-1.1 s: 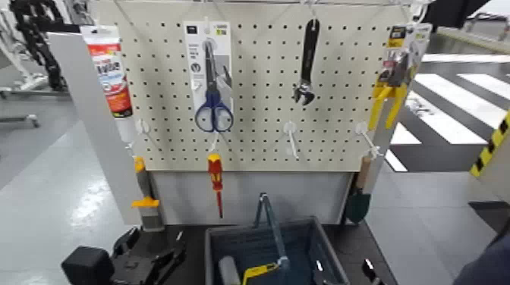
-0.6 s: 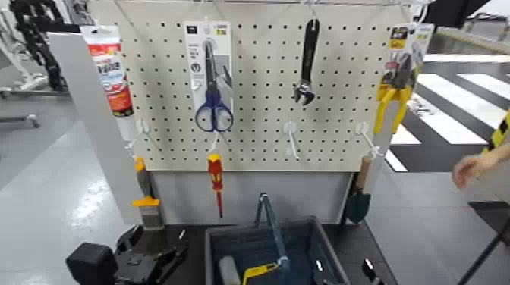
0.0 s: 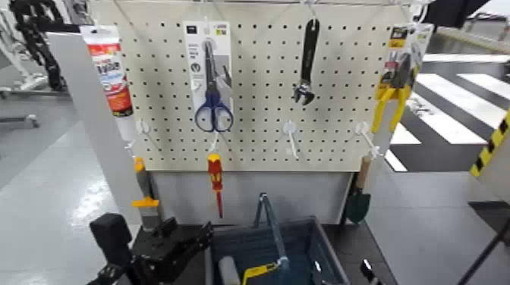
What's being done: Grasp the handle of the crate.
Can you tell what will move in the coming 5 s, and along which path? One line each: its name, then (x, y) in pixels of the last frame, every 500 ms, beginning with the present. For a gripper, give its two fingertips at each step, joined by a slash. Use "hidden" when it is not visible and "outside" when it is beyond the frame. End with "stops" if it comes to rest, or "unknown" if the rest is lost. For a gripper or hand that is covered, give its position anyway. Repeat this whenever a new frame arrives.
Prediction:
gray crate with blue handle: (274, 256) (274, 256) (274, 256) (274, 256) (274, 256) (275, 256) (277, 253) (279, 252) (280, 256) (279, 263) (275, 270)
paint roller with yellow handle: (248, 272) (248, 272) (248, 272) (248, 272) (248, 272) (248, 272) (249, 268) (250, 267) (253, 271) (256, 279) hidden
left gripper: (174, 220)/(210, 224) (207, 217)/(226, 228) (240, 214)/(241, 232) (264, 209)/(256, 232) (270, 203)/(266, 227) (273, 203)/(269, 226) (277, 210)/(273, 227) (282, 217)/(278, 228) (284, 224)/(280, 236) (282, 236)/(278, 248) (277, 249)/(274, 259)

